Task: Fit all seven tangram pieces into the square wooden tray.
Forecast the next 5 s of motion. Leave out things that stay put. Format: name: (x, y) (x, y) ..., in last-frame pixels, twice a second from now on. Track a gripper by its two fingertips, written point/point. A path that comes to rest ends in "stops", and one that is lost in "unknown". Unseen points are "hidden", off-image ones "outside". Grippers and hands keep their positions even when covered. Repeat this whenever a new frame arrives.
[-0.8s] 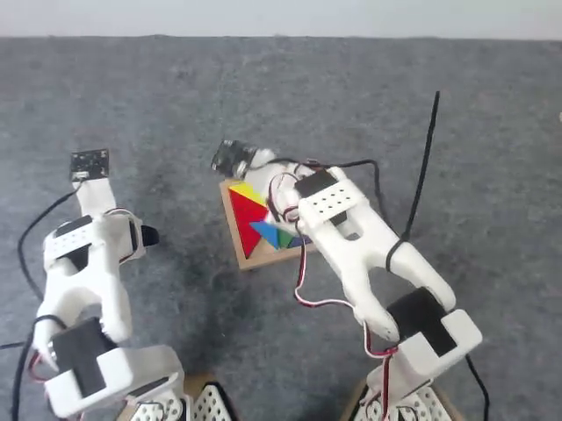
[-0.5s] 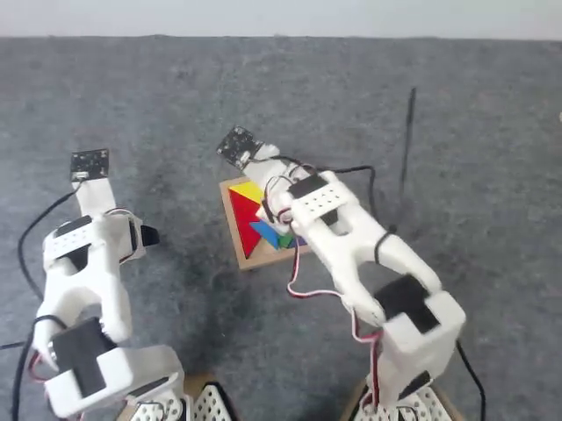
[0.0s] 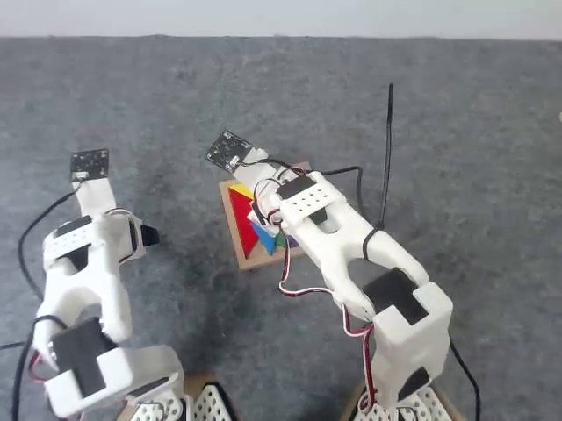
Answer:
small blue triangle: (268, 232) (268, 232) hidden hidden hidden (266, 234) (266, 236) (265, 240) (264, 244) stops
left gripper: (107, 240)/(158, 236) (107, 240)/(158, 236) (107, 240)/(158, 236) (107, 240)/(158, 236) (107, 240)/(158, 236) (107, 240)/(158, 236) (109, 240)/(160, 235) (110, 239)/(161, 235) (110, 239)/(161, 235) (113, 240)/(163, 236) (128, 242)/(174, 240)
right gripper: (267, 221)/(275, 214) (269, 237)/(277, 229) (265, 242)/(273, 234) (262, 245)/(270, 237) (263, 239)/(271, 231) (269, 233)/(277, 225) (271, 223)/(279, 215) (269, 218)/(277, 210) (268, 222)/(275, 214) (280, 226)/(289, 219) (352, 236)/(362, 232)

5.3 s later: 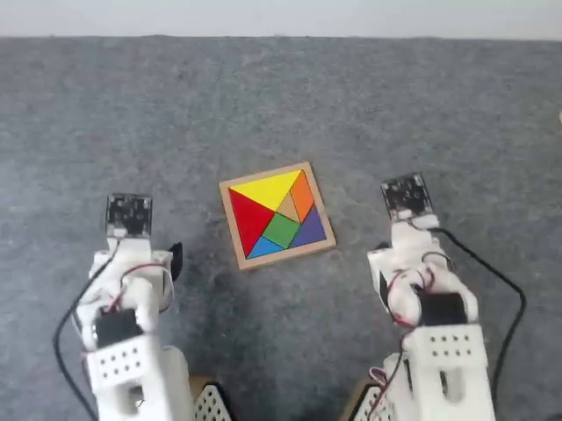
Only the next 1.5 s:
left gripper: (138, 243)/(180, 243) (144, 250)/(183, 252) (150, 258)/(185, 261) (150, 258)/(185, 261)
right gripper: (395, 242)/(406, 239) (406, 253)/(416, 252) (416, 265)/(427, 264) (415, 267)/(425, 266)

